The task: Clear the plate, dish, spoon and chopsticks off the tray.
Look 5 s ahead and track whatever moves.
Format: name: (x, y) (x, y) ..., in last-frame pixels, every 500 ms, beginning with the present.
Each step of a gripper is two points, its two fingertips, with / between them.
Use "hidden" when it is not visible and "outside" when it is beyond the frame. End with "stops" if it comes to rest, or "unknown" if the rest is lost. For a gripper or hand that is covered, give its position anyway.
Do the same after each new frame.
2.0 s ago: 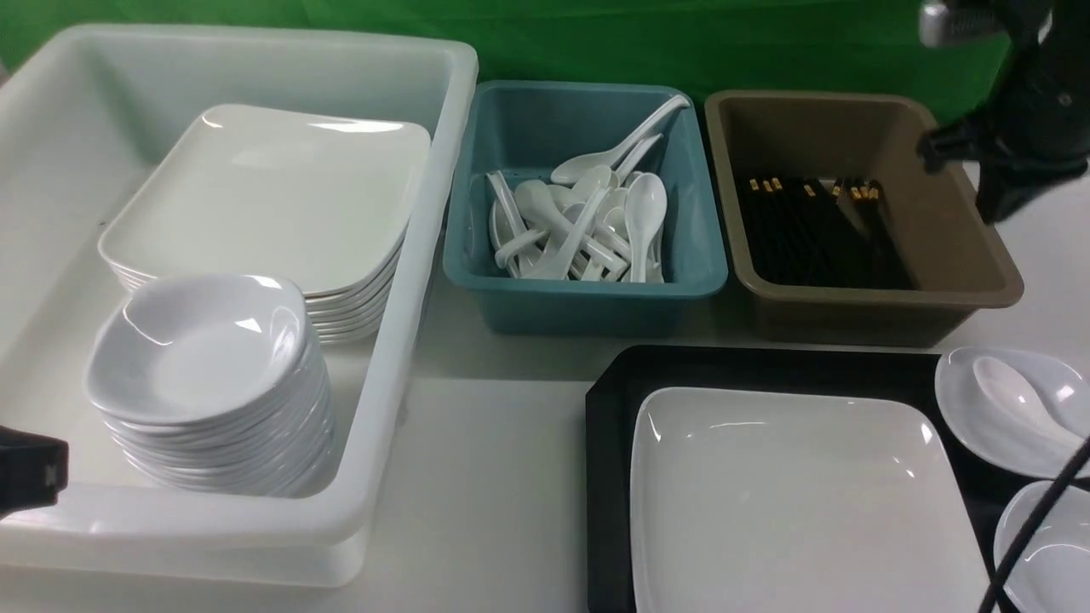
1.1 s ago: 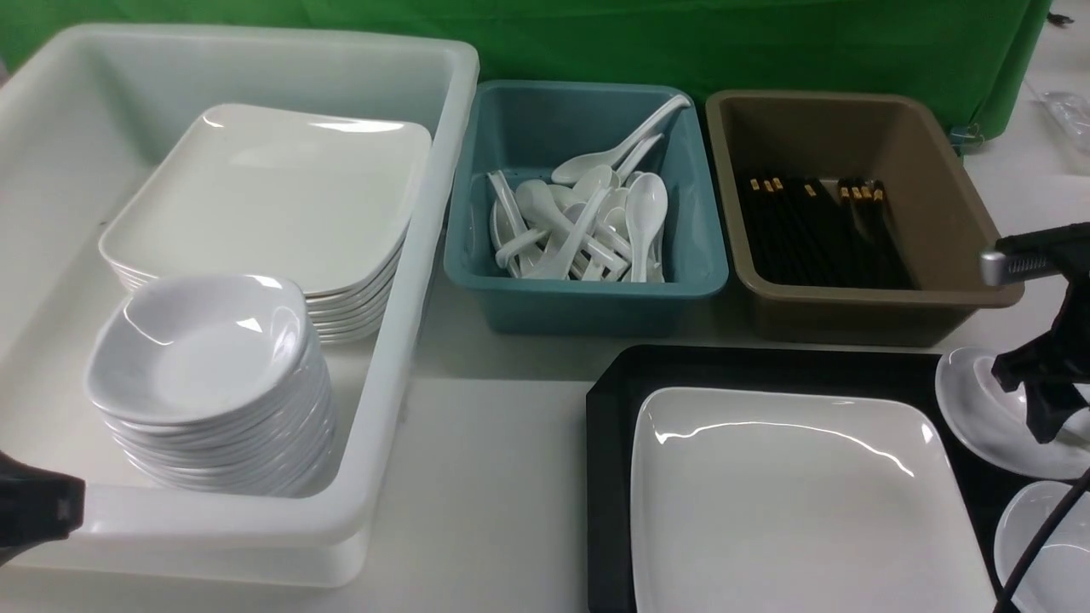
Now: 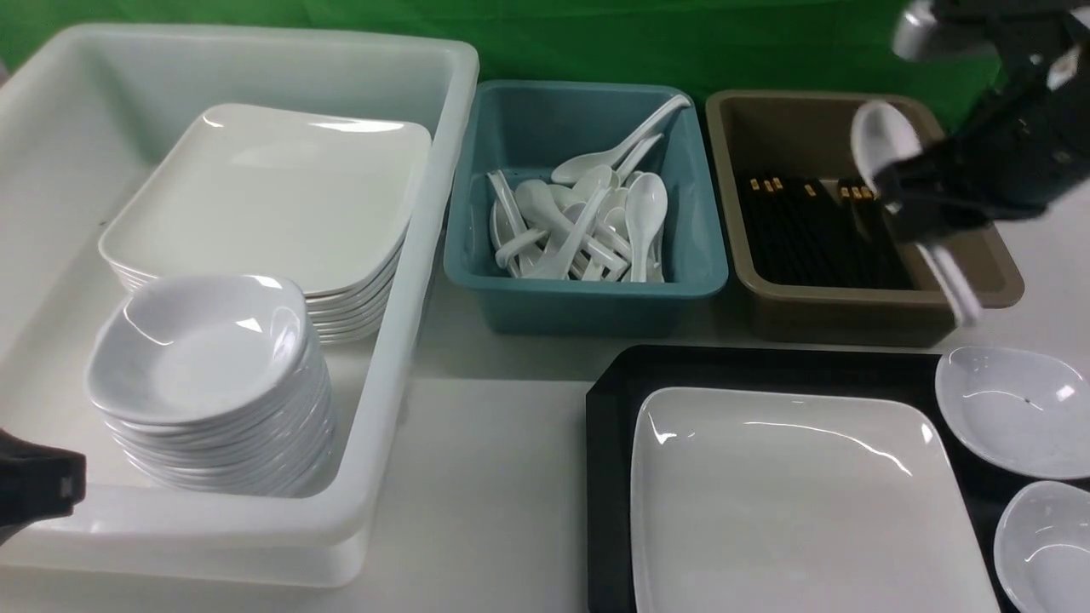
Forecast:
white soup spoon: (906, 191) (605, 77) (521, 218) (521, 218) (521, 218) (521, 218) (521, 218) (521, 218) (521, 218) (521, 218) hidden
small white dish: (1063, 553) (1063, 553) (1063, 553) (1063, 553) (1063, 553) (1063, 553) hidden hidden (956, 361) (482, 146) (199, 227)
robot's left gripper: (63, 481)/(66, 481) (72, 485)/(75, 485) (264, 517)/(264, 517) (535, 517)/(535, 517) (601, 476)/(601, 476) (448, 409)/(450, 409) (381, 436)/(382, 437) (378, 436)/(380, 436) (236, 373)/(238, 373) outside outside
robot's right gripper: (885, 223)/(909, 219) (594, 102)/(628, 98) (834, 83)/(843, 78) outside outside outside outside (1068, 605)/(1085, 597) (1014, 384)/(1023, 381) (412, 155)/(420, 148) (179, 315)/(185, 304)

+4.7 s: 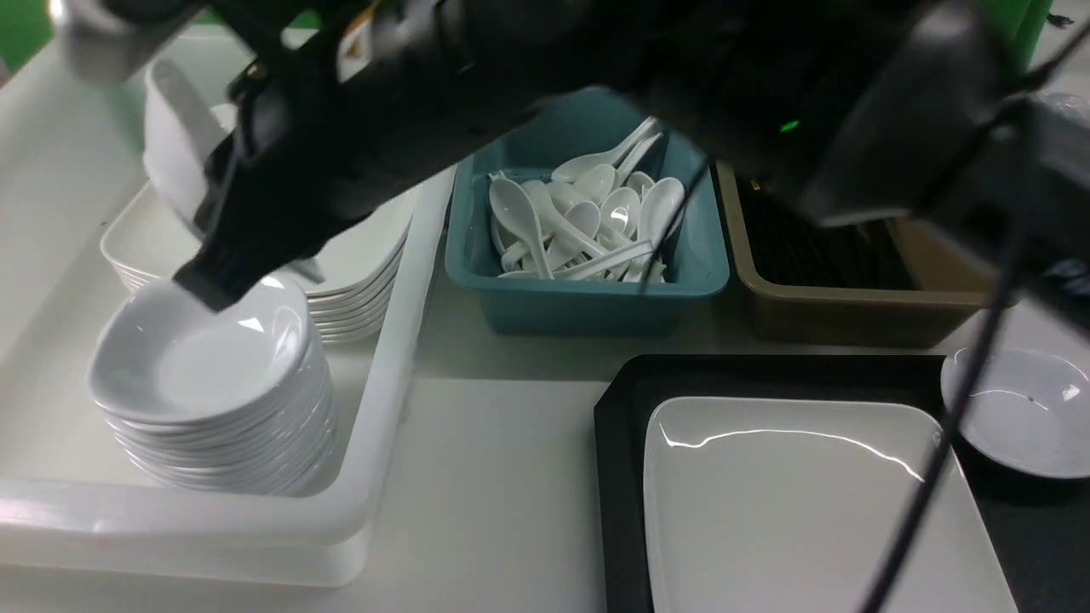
small white dish: (215, 174) (186, 274) (176, 339) (194, 335) stops
small white dish with a dark speck: (1024, 412) hidden hidden (1024, 412) (1024, 412) (1024, 412) (1050, 412) (992, 335) (541, 179) (198, 225) (188, 286)
robot's left gripper: outside outside outside outside (102, 335)/(104, 335) (104, 329)/(106, 329) (104, 329)/(106, 329) (104, 327)/(106, 327) (63, 292)/(65, 291) outside outside
robot's right gripper: (221, 216)/(228, 207) (169, 351)/(189, 310) (192, 342)/(240, 264) (832, 191)/(836, 187) (1039, 467)/outside (991, 480)/(1047, 444) (999, 470)/(1014, 458) (987, 381)/(995, 376) (508, 143)/(516, 137) (156, 272)/(163, 263) (133, 347)/(195, 282)

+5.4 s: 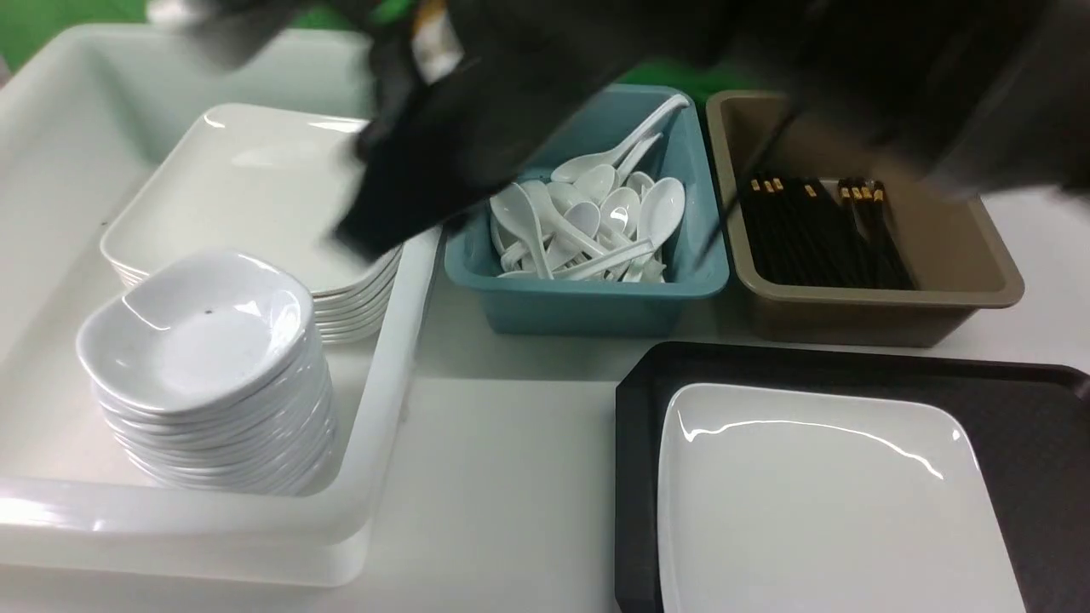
white square plate: (831, 518) (831, 518) (831, 518) (815, 516) (791, 506) (832, 465) (843, 334) (654, 113) (377, 43) (284, 91) (237, 69)
black tray: (898, 506) (898, 506) (898, 506) (880, 507) (846, 509) stops
robot's left gripper: outside outside (3, 308)/(6, 308) (13, 307)/(15, 307) (13, 307)/(15, 307) (12, 298)/(15, 298) (11, 294)/(14, 293) (10, 288)/(12, 288) (11, 296)/(13, 295) outside outside
robot's right gripper: (370, 219)/(405, 179) (1016, 287)/(1019, 287) (941, 428)/(1007, 438) (893, 445)/(943, 446) (882, 436)/(909, 435) (953, 328)/(960, 328) (1008, 185)/(1015, 184) outside outside outside outside

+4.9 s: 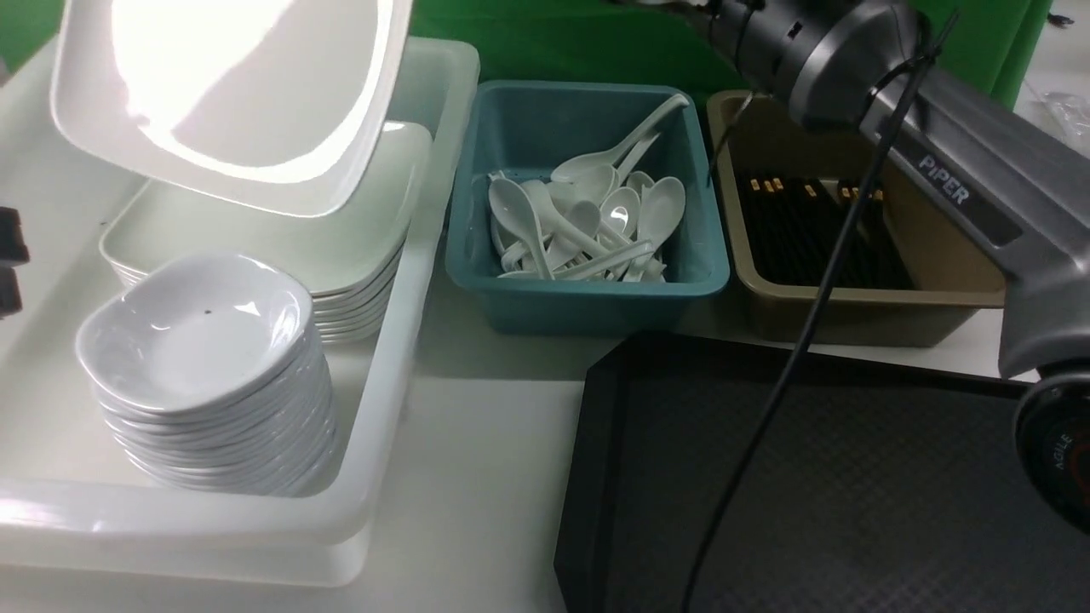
white square plate: (235, 63) (247, 106) (269, 138) (273, 157) (265, 172) (257, 188) (256, 191) (260, 192) (269, 196) stops
robot's left gripper: outside outside outside outside outside (31, 144)/(33, 143) (90, 141)/(91, 140) (107, 185)/(109, 184) (52, 142)/(54, 142) (76, 60)/(78, 60) (32, 388)/(34, 388)
robot's right gripper: outside outside (392, 15)/(402, 14) (377, 20)/(421, 16) outside outside (850, 58)/(853, 56) (869, 35)/(872, 33) (902, 19)/(905, 17) outside outside

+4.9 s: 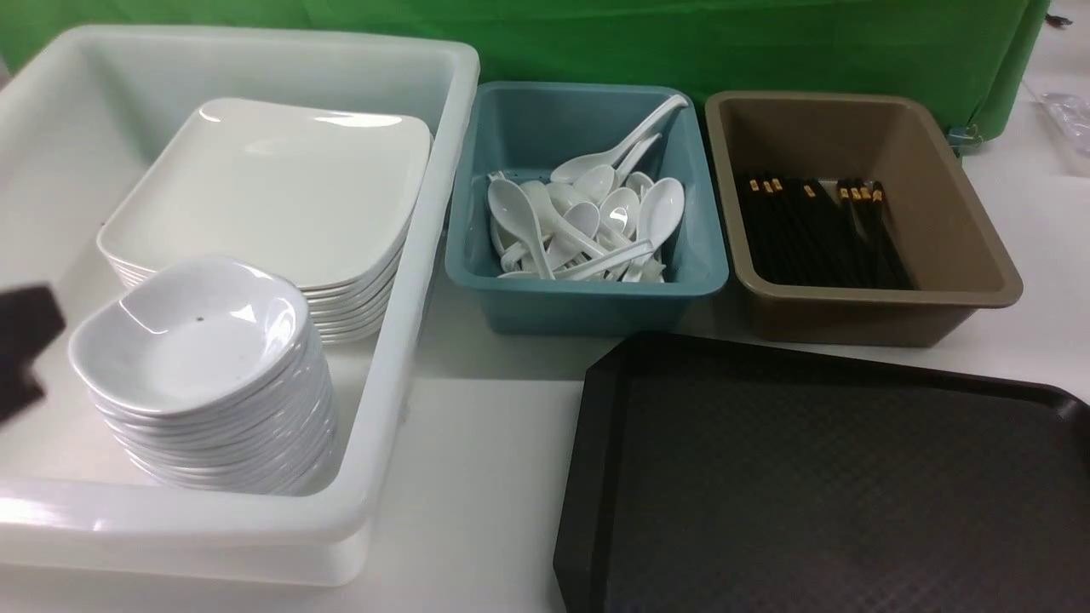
robot's left gripper: (49, 313)/(51, 313) (37, 448)/(39, 448) (32, 449)/(34, 449) outside/(1, 459) (36, 556)/(39, 556) stops

